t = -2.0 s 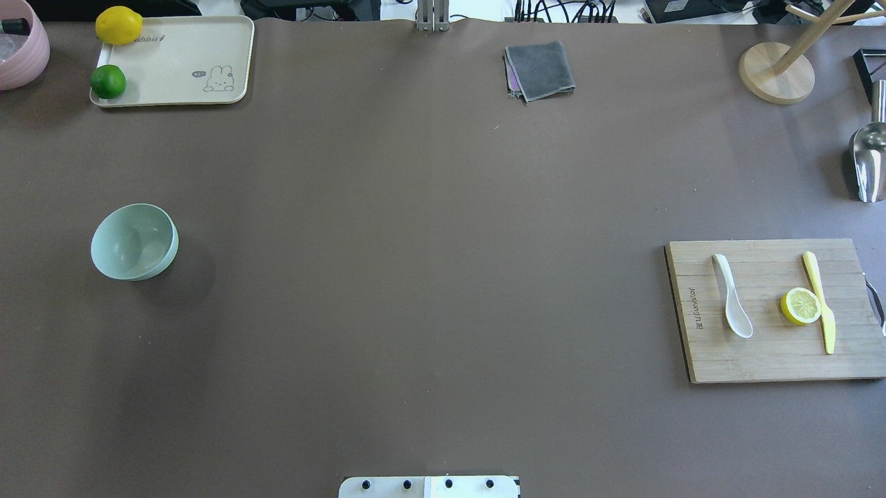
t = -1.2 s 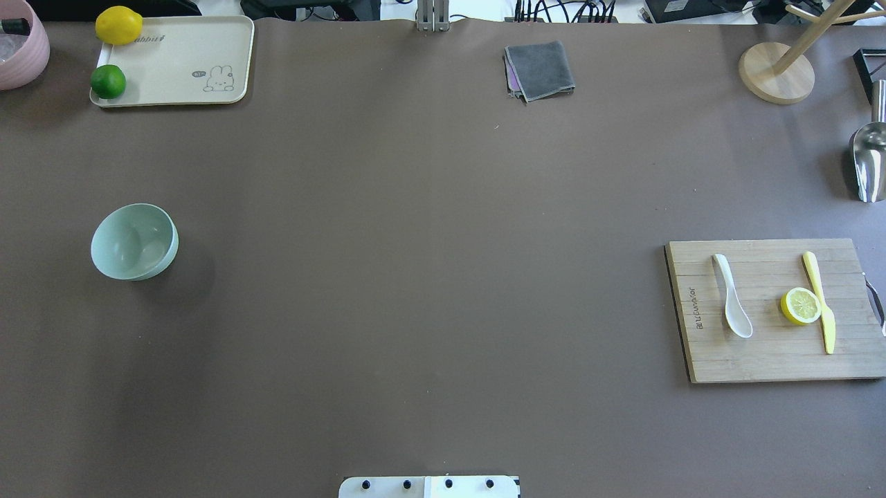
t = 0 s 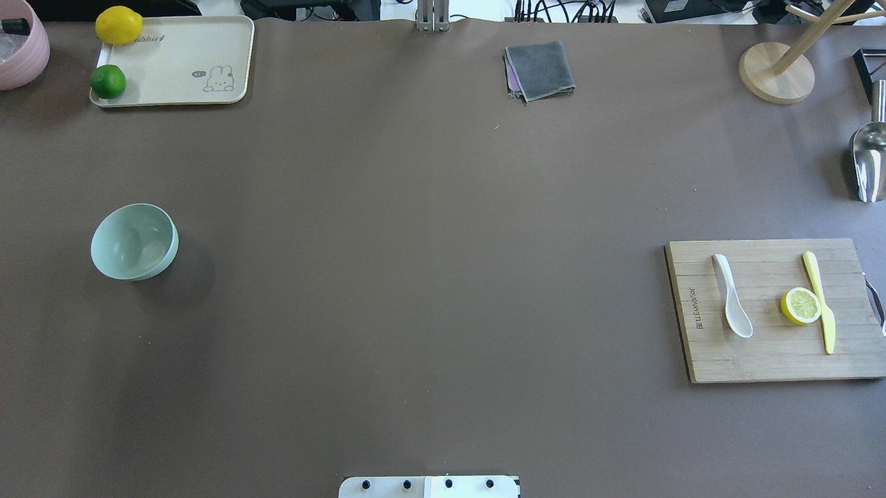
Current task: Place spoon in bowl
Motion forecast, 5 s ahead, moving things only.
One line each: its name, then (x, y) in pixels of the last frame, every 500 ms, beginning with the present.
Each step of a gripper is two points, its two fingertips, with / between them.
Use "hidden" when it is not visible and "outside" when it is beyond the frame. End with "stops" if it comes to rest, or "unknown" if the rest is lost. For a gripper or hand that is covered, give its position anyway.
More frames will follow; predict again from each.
light green bowl: (134, 242) (134, 242) (134, 242) (134, 242) (134, 242) (134, 242) (134, 242) (134, 242) (134, 242) (141, 242) (168, 227)
robot's left gripper: outside outside outside outside outside (24, 189)/(65, 198) (88, 221)/(129, 228) (88, 227)/(128, 233) (97, 232)/(125, 236) (113, 237)/(119, 238) (144, 222)/(146, 223)

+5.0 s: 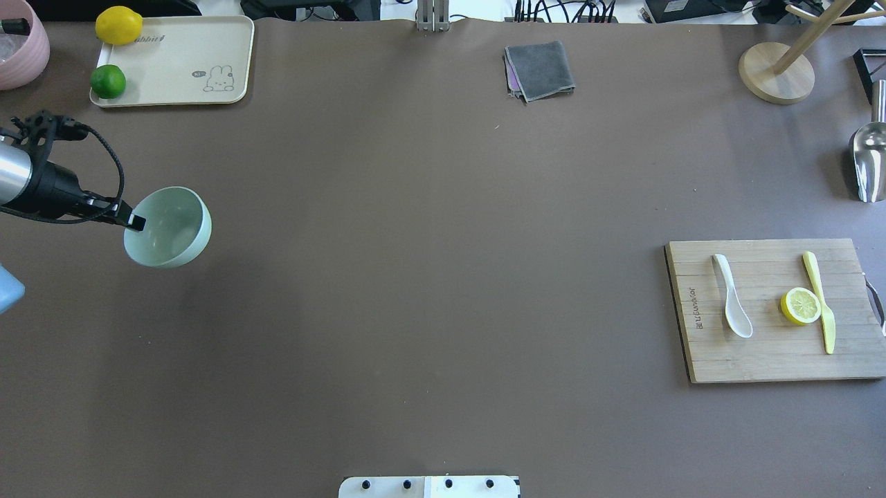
light green bowl: (168, 227) (288, 183) (364, 212) (415, 238) (418, 242) (421, 246) stops
robot's left gripper: (144, 222)/(146, 223) (253, 183)/(255, 182) (348, 219)/(350, 219) (382, 244)/(384, 244) (382, 250)/(400, 248) (323, 198)/(371, 192) (226, 156)/(275, 159) (192, 143)/(242, 150) stops
robot's right gripper: outside outside (804, 160)/(858, 168) (762, 173)/(817, 182) (752, 181)/(807, 189) (731, 208)/(786, 210) (715, 235)/(770, 234) (704, 260)/(758, 255) (700, 267)/(750, 260) (698, 271)/(747, 265) (707, 275)/(738, 271)

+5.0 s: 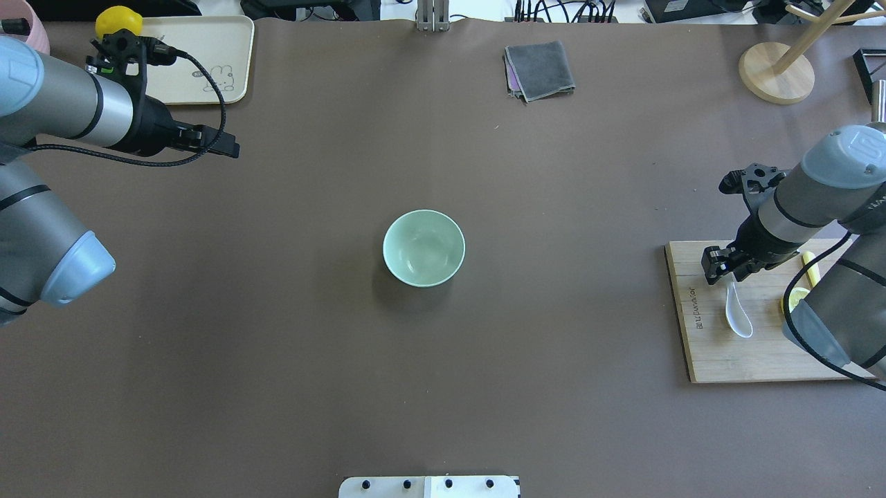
white soup spoon: (734, 299) (735, 296) (720, 273) (636, 231) (533, 217) (463, 215) (440, 232) (428, 242) stops
robot's left gripper: (187, 144)/(236, 151) (187, 145)/(237, 152) (184, 146)/(233, 153) (160, 139)/(211, 145) (76, 128)/(127, 144) (55, 130)/(107, 149) (55, 135)/(106, 153) (56, 136)/(106, 154) (54, 135)/(105, 153) (2, 122)/(55, 145) outside
robot's right gripper: (707, 275)/(738, 271) (717, 272)/(726, 271) (705, 244)/(715, 243) (623, 194)/(633, 195) (519, 171)/(529, 172) (453, 184)/(463, 185) (437, 200)/(447, 202) (429, 211)/(438, 213) (408, 194)/(451, 204) (477, 168)/(533, 175) (646, 136)/(702, 137)

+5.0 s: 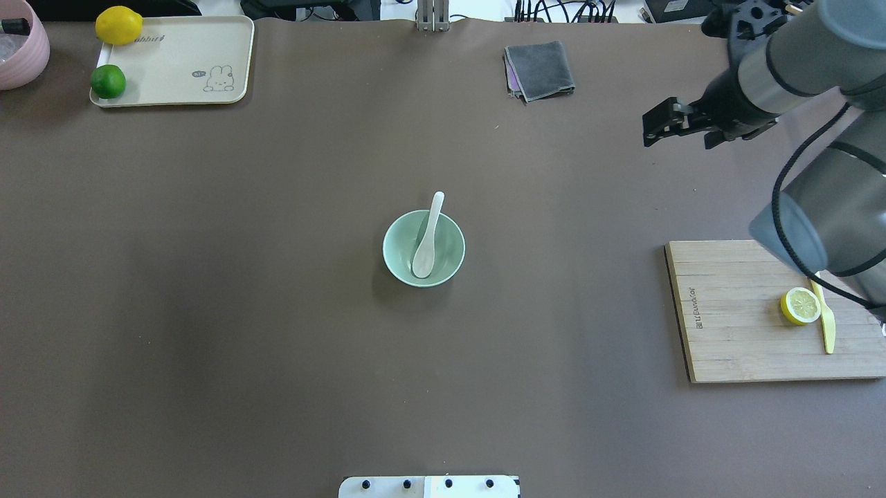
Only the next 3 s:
robot's right gripper: (646, 136)/(702, 137) (802, 113)/(858, 107) outside outside outside outside outside

